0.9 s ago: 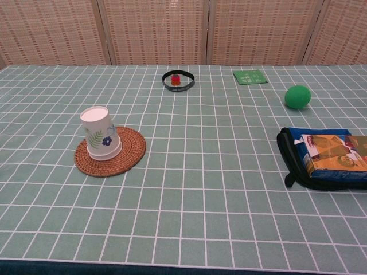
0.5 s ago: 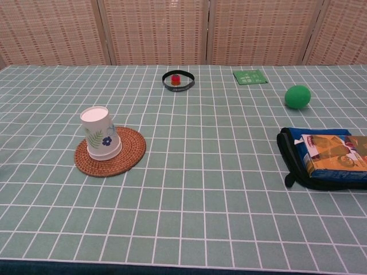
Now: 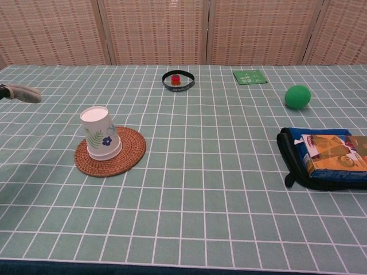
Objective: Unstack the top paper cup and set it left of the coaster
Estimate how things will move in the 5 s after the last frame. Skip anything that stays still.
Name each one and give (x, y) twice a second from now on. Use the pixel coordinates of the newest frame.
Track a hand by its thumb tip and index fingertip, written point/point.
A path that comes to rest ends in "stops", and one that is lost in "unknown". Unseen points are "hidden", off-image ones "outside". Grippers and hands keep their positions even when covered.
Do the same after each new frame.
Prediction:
white paper cup with blue flowers: (100, 131) (100, 131) (100, 131) (100, 131) (100, 131) (100, 131) (100, 131) (100, 131) (100, 130) (91, 113) (57, 99)
robot hand: (0, 140)/(40, 100) (58, 129)/(97, 87) (78, 124)/(114, 88) (81, 124)/(114, 96) (78, 125)/(108, 101) (79, 127)/(107, 105) (82, 127)/(108, 107) (85, 126)/(108, 110) (87, 124)/(109, 108) (78, 107)/(101, 91) (41, 92)/(66, 76)

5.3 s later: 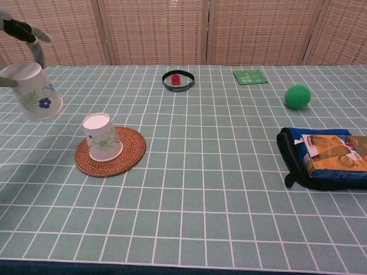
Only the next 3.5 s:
white paper cup with blue flowers: (34, 91) (36, 112) (40, 122) (37, 128) (40, 135) (42, 137) stops
robot hand: (16, 84)/(42, 68) (19, 107)/(44, 90) (24, 117)/(45, 101) (21, 123)/(42, 108) (26, 129)/(50, 107) (18, 119)/(48, 90) (0, 104)/(33, 73) outside

